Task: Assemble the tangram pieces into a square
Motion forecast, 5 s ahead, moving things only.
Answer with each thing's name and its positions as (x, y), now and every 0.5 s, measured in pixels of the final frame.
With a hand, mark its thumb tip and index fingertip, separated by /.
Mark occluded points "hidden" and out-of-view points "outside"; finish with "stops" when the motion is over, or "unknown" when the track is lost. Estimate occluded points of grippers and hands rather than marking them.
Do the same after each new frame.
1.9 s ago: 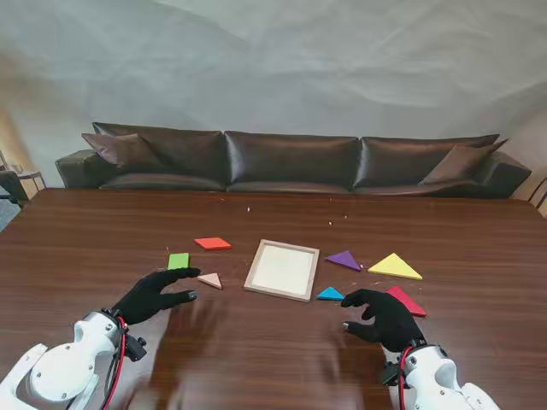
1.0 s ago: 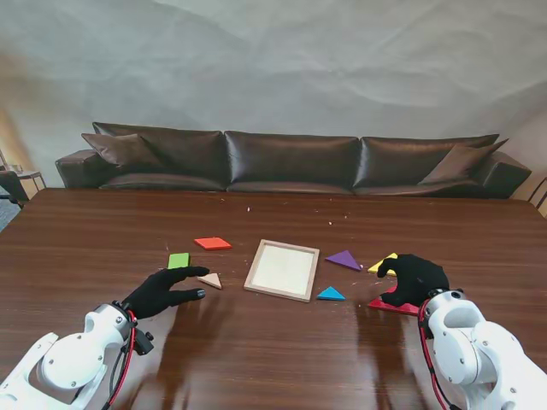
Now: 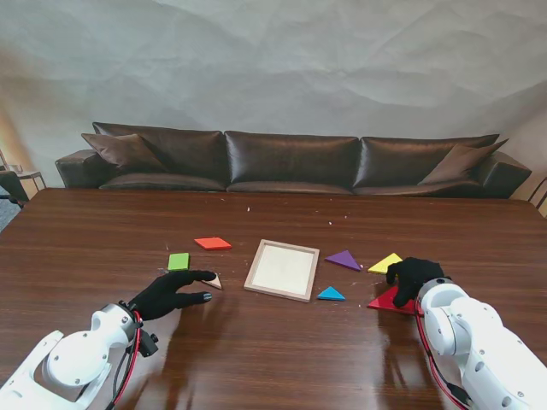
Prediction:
red triangle piece: (397, 302) (397, 302) (397, 302) (396, 297) (387, 290) (329, 269) (283, 271) (273, 282) (277, 281) stops
left black-gloved robot hand: (211, 296)/(215, 276) (211, 297)/(215, 276) (210, 298)/(214, 277) (209, 299)/(213, 279) (209, 298)/(214, 279) (213, 297)/(217, 278) (214, 298)/(219, 281) (214, 300)/(218, 283) stops
right black-gloved robot hand: (397, 305)/(391, 283) (398, 307)/(392, 284) (398, 310)/(393, 285) (399, 307)/(392, 284) (391, 300)/(384, 279) (333, 277)/(325, 257) (284, 279)/(278, 259) (273, 290)/(265, 270) (276, 290)/(268, 269) (277, 287)/(269, 268) (277, 283)/(270, 266)

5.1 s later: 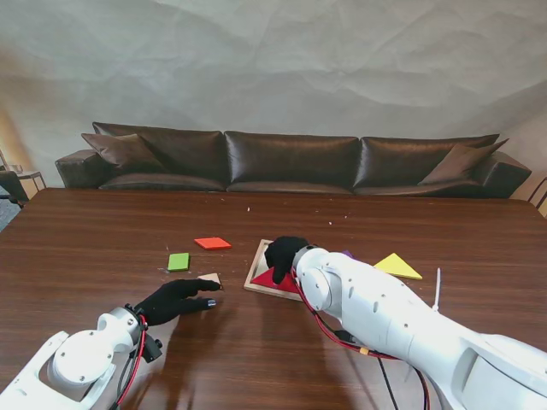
left black-gloved robot hand: (215, 303)/(220, 286) (217, 303)/(221, 287) (217, 304)/(222, 288) (217, 304)/(222, 288) (216, 304)/(221, 288) (215, 304)/(220, 288) (215, 304)/(220, 288) (220, 303)/(225, 288) (222, 304)/(227, 290) (226, 304)/(230, 290) (228, 304)/(232, 290)
right black-gloved robot hand: (277, 283)/(270, 266) (276, 285)/(270, 268) (278, 286)/(272, 268) (279, 285)/(273, 267) (279, 285)/(274, 269) (279, 283)/(275, 266) (291, 261)/(288, 243) (344, 261)/(338, 241) (384, 266)/(379, 245) (390, 271)/(386, 248) (392, 274)/(389, 252)

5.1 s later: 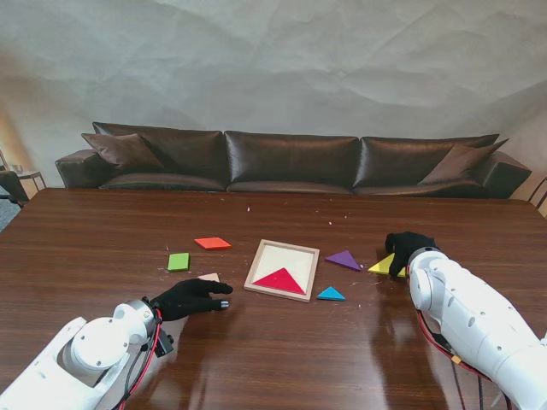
yellow triangle piece: (394, 267) (394, 266) (394, 265) (395, 264) (382, 265) (340, 264) (308, 267) (296, 269) (294, 272) stops
right black-gloved robot hand: (392, 275)/(390, 253) (393, 275)/(391, 254) (395, 273)/(391, 254) (397, 273)/(390, 254) (386, 274)/(376, 256) (347, 272)/(333, 257) (317, 273)/(299, 260) (307, 274)/(287, 264) (305, 276)/(284, 267) stops

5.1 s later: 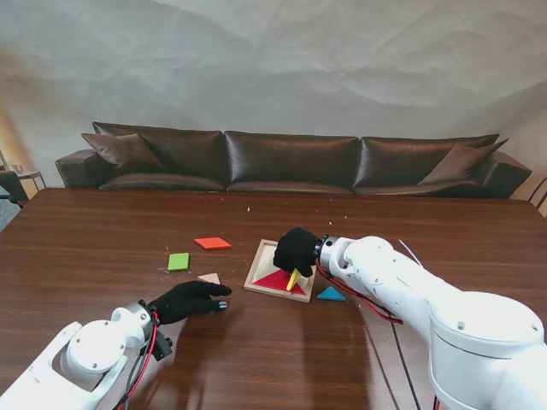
right black-gloved robot hand: (308, 276)/(285, 270) (310, 275)/(287, 270) (309, 276)/(284, 271) (306, 275)/(279, 268) (304, 276)/(279, 269) (307, 273)/(286, 265) (314, 267)/(296, 254) (320, 261)/(307, 243) (335, 266)/(327, 247) (341, 269)/(335, 249) (344, 270)/(339, 251)

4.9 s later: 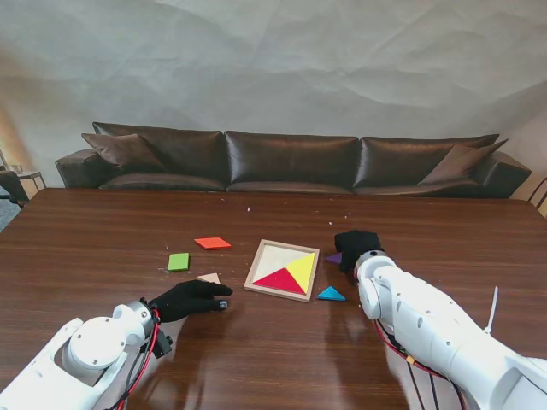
purple triangle piece: (343, 260) (342, 259) (341, 259) (327, 258) (309, 255) (291, 253) (277, 257) (264, 264) (265, 267) stops
right black-gloved robot hand: (344, 271)/(339, 251) (343, 269)/(339, 251) (343, 267)/(337, 252) (329, 265)/(322, 250) (312, 262)/(304, 248) (294, 259)/(285, 246) (281, 264)/(270, 252) (269, 270)/(256, 260) (272, 271)/(256, 262) (275, 272)/(257, 264) (274, 267)/(257, 256)

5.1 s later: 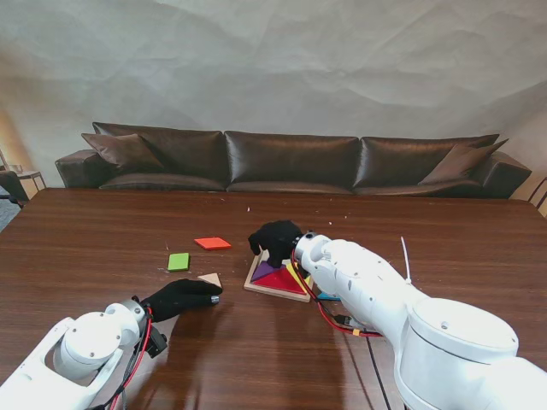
right black-gloved robot hand: (273, 266)/(256, 254) (273, 260)/(259, 254) (285, 271)/(269, 266) (285, 273)/(269, 268) (286, 276)/(269, 270) (287, 278)/(270, 272) (287, 278)/(270, 273) (287, 278)/(270, 273) (286, 279)/(270, 273) (285, 280)/(268, 272) (285, 278)/(267, 268)

